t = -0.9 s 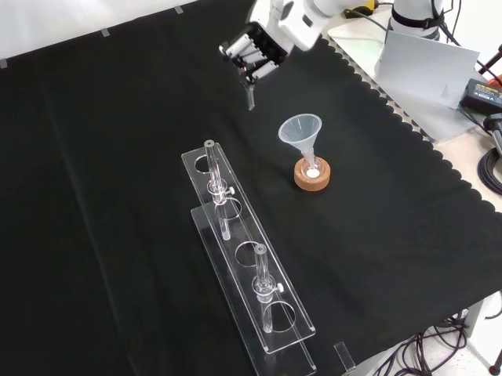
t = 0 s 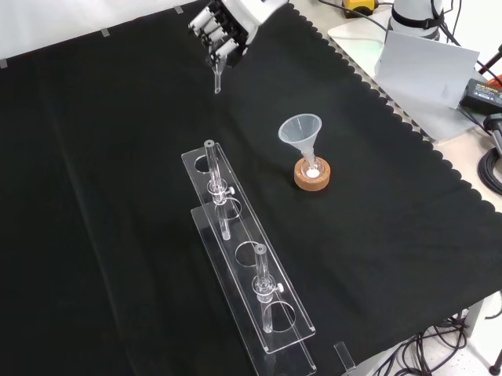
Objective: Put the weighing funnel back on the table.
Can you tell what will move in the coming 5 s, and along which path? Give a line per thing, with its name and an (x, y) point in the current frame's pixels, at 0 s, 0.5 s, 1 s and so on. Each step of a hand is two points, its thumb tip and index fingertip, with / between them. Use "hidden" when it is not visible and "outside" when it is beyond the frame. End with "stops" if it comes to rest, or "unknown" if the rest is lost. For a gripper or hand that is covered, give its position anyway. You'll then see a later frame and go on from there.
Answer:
glass weighing funnel: (218, 71) (214, 82) (211, 88) (206, 91) (198, 94) (187, 95) (179, 97) (183, 106) (190, 113) (198, 124) (196, 130)
five-fingered robot hand: (230, 63)/(210, 62) (226, 77)/(204, 74) (224, 85)/(199, 81) (219, 90)/(194, 85) (211, 96)/(185, 88) (201, 100)/(174, 90) (193, 105)/(165, 93) (196, 114)/(169, 101) (202, 121)/(177, 108) (209, 131)/(184, 117) (207, 136)/(184, 127)

